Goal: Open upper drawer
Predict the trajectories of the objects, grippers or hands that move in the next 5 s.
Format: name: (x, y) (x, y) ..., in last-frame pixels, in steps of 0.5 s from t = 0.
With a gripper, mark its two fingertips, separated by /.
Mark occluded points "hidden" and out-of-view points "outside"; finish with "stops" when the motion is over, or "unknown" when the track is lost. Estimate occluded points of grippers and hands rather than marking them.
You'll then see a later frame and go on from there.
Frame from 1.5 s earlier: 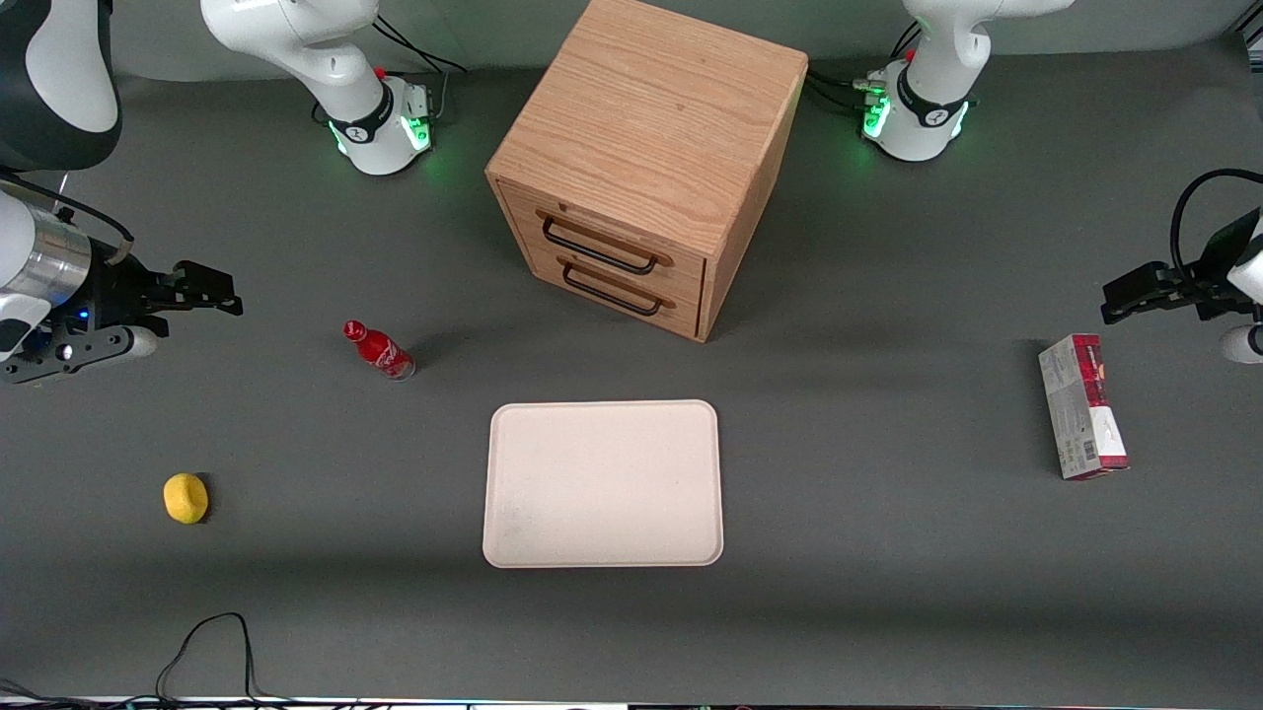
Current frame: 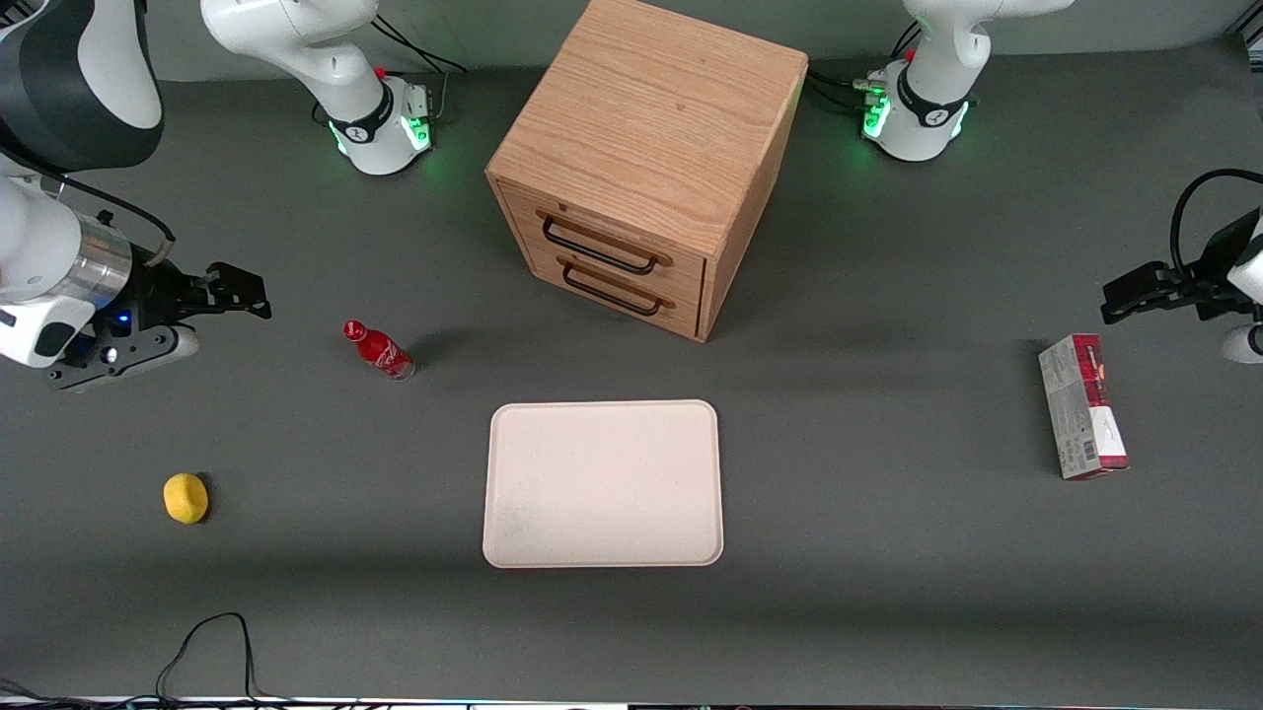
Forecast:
gripper: (197, 336)/(266, 313) (259, 334)/(326, 302) (370, 322)/(427, 279) (471, 314)/(508, 259) (529, 317)/(559, 262) (560, 313)/(587, 257) (570, 308)/(596, 251) (580, 297)/(604, 239) (569, 302)/(594, 245) stops

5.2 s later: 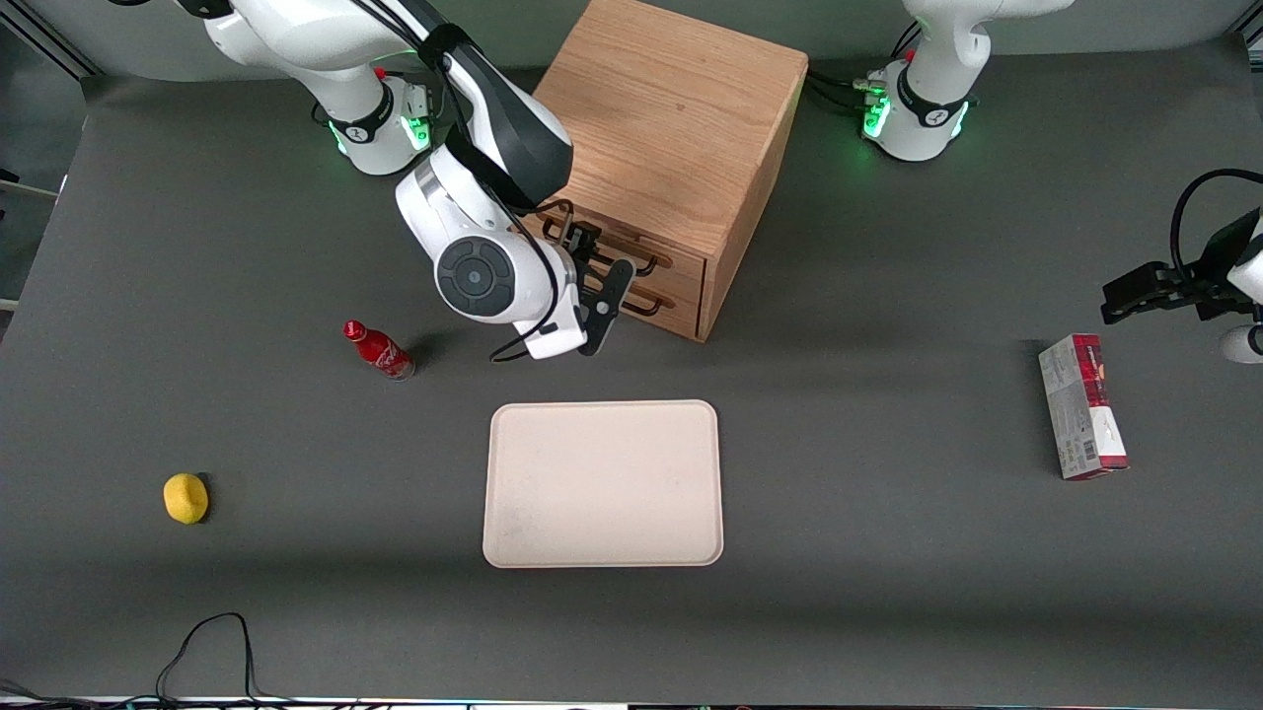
upper wooden drawer: (635, 176) (633, 181) (630, 186) (624, 197) (616, 213) (607, 231) (597, 249) (586, 271) (578, 287) (573, 299) (566, 309)
gripper: (567, 306)/(592, 251) (565, 318)/(591, 263) (564, 325)/(590, 271) (558, 336)/(586, 282) (542, 355)/(571, 300) (527, 377)/(558, 324) (518, 401)/(550, 348) (506, 425)/(540, 373) (495, 447)/(530, 395) (491, 463)/(528, 411) (483, 475)/(522, 423)

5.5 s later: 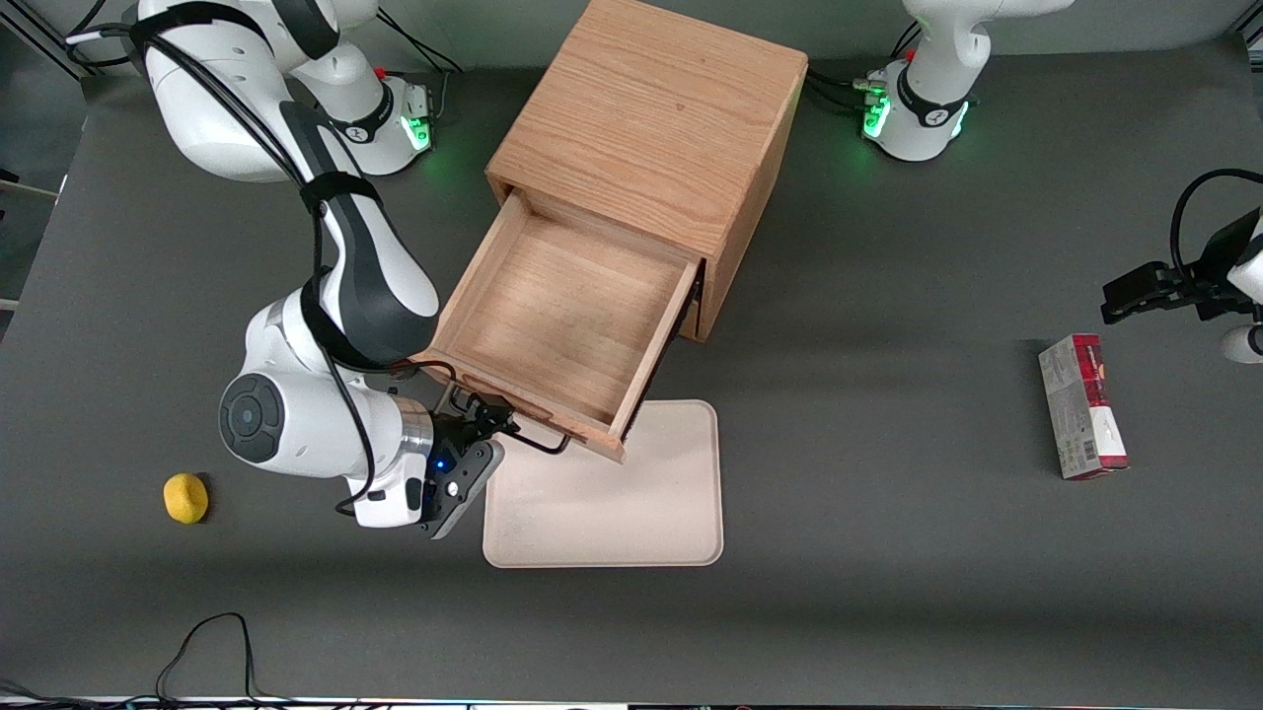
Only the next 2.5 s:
gripper: (474, 482)/(514, 430) (461, 490)/(503, 436) (362, 474)/(409, 420) (283, 392)/(346, 355) (185, 329)/(255, 308) (187, 299)/(256, 279)

